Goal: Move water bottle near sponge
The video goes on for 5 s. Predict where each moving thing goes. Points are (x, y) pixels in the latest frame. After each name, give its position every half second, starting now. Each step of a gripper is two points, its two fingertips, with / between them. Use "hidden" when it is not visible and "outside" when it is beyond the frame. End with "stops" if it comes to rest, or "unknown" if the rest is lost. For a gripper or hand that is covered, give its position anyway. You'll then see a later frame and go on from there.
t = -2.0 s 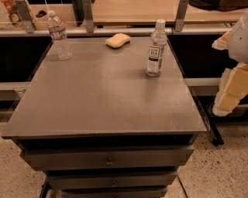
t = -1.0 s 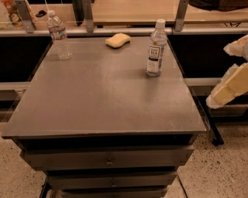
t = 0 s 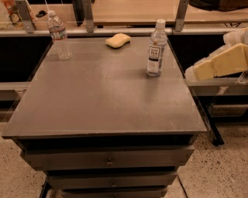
robot gripper with yellow padded fingers: (187, 75)/(224, 38) (175, 80)/(215, 44) (145, 96)/(189, 64) (107, 118)/(160, 80) (90, 129)/(145, 90) (83, 131)/(137, 95) (80, 123)/(134, 91) (81, 118)/(134, 88) (76, 108)/(130, 81) (70, 96)/(125, 71) (62, 84)/(117, 63)

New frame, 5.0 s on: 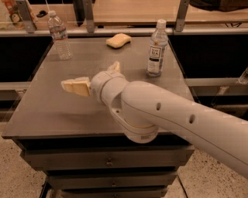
robot gripper with yellow padded fingers: (62, 84)/(117, 63) (55, 74)/(107, 52) (50, 66)/(99, 45) (45, 60)/(92, 38) (40, 55)/(85, 32) (39, 52)/(83, 30) (42, 53)/(85, 31) (47, 51)/(87, 29) (45, 50)/(83, 27) (41, 48)/(75, 27) (46, 42)/(70, 29)

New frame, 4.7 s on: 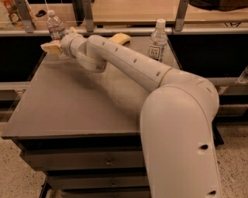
clear water bottle with red-striped label: (59, 36) (59, 34) (64, 32) (71, 31) (80, 32) (88, 34) (93, 36) (97, 37) (97, 37) (97, 37) (103, 29)
robot gripper with yellow padded fingers: (42, 46)/(72, 28) (48, 40)/(69, 29) (55, 37)/(72, 28) (63, 37)/(80, 27) (72, 37)/(89, 28) (80, 38)/(97, 31) (85, 39)/(102, 33) (88, 40)/(106, 35) (88, 40)/(106, 35) (89, 40)/(106, 35) (94, 32)/(112, 28)

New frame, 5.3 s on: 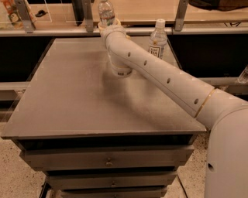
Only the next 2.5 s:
clear water bottle with red-striped label: (108, 22) (113, 17) (117, 17) (119, 23) (119, 29) (118, 33)
robot gripper with yellow padded fingers: (99, 25)/(117, 20) (105, 19)/(122, 14) (109, 20)/(127, 15) (111, 26)/(128, 22) (110, 32)/(128, 28) (109, 35)/(127, 32)

